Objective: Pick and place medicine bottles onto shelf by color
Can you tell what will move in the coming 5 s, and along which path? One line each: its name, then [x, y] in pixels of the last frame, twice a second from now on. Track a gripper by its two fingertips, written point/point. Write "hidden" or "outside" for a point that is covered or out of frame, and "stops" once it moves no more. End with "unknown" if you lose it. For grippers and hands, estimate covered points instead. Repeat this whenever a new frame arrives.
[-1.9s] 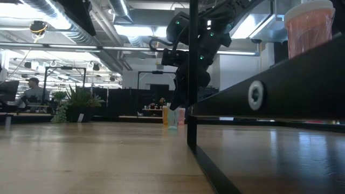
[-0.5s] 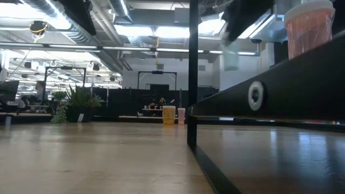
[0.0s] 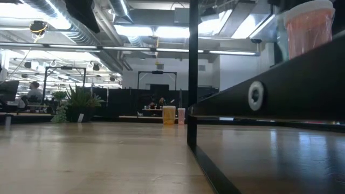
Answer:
robot's left gripper: [97, 32]/[93, 22] [107, 10]/outside [108, 10]/outside [108, 10]/outside [108, 10]/outside [108, 10]/outside [108, 10]/outside [122, 27]/[117, 17] [141, 51]/[137, 49] [154, 77]/[153, 75] [160, 86]/[159, 84]
robot's right gripper: [295, 4]/[284, 16] [334, 14]/[321, 28] outside/[340, 47] outside/[339, 54] outside outside outside/[315, 24] outside/[264, 1] [242, 17]/[242, 21] [220, 38]/[220, 41] [203, 42]/[204, 46]

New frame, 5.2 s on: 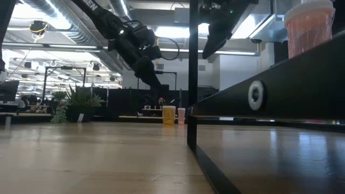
robot's left gripper: [162, 89]/[162, 88] [165, 88]/[166, 87] [161, 100]/[162, 100] [162, 105]/[163, 105] [162, 105]/[163, 105] [162, 105]/[164, 104] [163, 103]/[166, 103] [166, 101]/[169, 103] [168, 102]/[170, 104] [169, 109]/[173, 111] [168, 111]/[172, 113]
robot's right gripper: [204, 49]/[205, 53] [195, 59]/[196, 62] [190, 71]/[192, 73] stops

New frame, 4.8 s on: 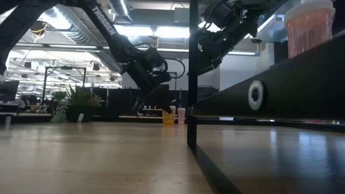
orange medicine bottle: [169, 115] [169, 115] [169, 115] [167, 110] [166, 104] [165, 99] [181, 89] [196, 81] [211, 81] [226, 82] [235, 89]
robot's left gripper: [168, 111]/[172, 113] [167, 110]/[172, 113] [168, 111]/[172, 112] [170, 111]/[172, 113] [165, 103]/[167, 104] [165, 94]/[166, 94] [181, 86]/[182, 84] [192, 75]/[194, 73] [204, 67]/[205, 63] [218, 77]/[221, 74] [242, 92]/[245, 92]
robot's right gripper: [188, 70]/[191, 72] [188, 70]/[191, 72] [188, 70]/[191, 72] [188, 70]/[191, 72] [188, 70]/[191, 72] [188, 70]/[191, 72] [202, 48]/[202, 52] [224, 23]/[221, 30] [232, 17]/[229, 28] [247, 17]/[240, 31] outside/[254, 10]

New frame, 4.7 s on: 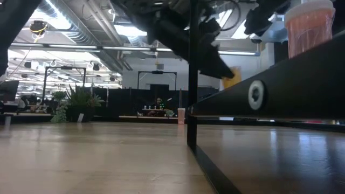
orange medicine bottle: [232, 82] [236, 94] [240, 105] [244, 117] stops
robot's left gripper: [230, 78]/[233, 76] [245, 106]/[248, 106] [242, 113]/[245, 114] [241, 114]/[245, 114] [236, 116]/[243, 116] [227, 97]/[231, 95] [204, 71]/[211, 68] [188, 42]/[194, 37] [156, 25]/[161, 20] [142, 20]/[141, 9] [143, 14]/outside
robot's right gripper: [255, 10]/[247, 25] outside/[255, 6] outside/[255, 7] outside/[255, 7] outside/[255, 7] outside/[254, 6] outside/[252, 5] [253, 0]/[249, 15] [256, 41]/[254, 46] [252, 49]/[246, 54] [251, 49]/[246, 54]

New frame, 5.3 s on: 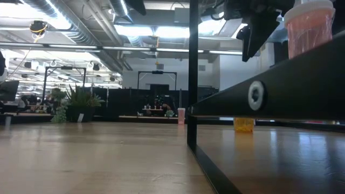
orange medicine bottle: [244, 117] [244, 117] [244, 117] [244, 117] [244, 117] [244, 117] [244, 117] [254, 104] [279, 72] hidden hidden
robot's left gripper: [144, 14]/outside [144, 14]/outside [144, 13]/outside [149, 11]/outside [150, 10]/outside [150, 10]/outside [152, 9]/outside [153, 9]/outside outside outside outside
robot's right gripper: [251, 49]/[246, 54] [250, 49]/[247, 54] [245, 53]/[241, 60] [245, 78]/[240, 82] [249, 98]/[244, 99] [246, 108]/[242, 108] [244, 111]/[242, 111] [245, 99]/[243, 100] [274, 58]/[273, 66] outside outside

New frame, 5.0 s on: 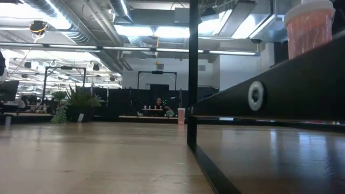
robot's left gripper: outside outside outside outside outside [157, 3]/outside [159, 23]/[152, 12] [162, 54]/[160, 50] [168, 86]/[165, 86] [174, 90]/[172, 91] [175, 94]/[174, 97]
robot's right gripper: outside outside outside outside outside outside outside/[341, 20] [280, 11]/[284, 24] [256, 12]/[261, 22] [255, 16]/[261, 24] [254, 16]/[261, 24]

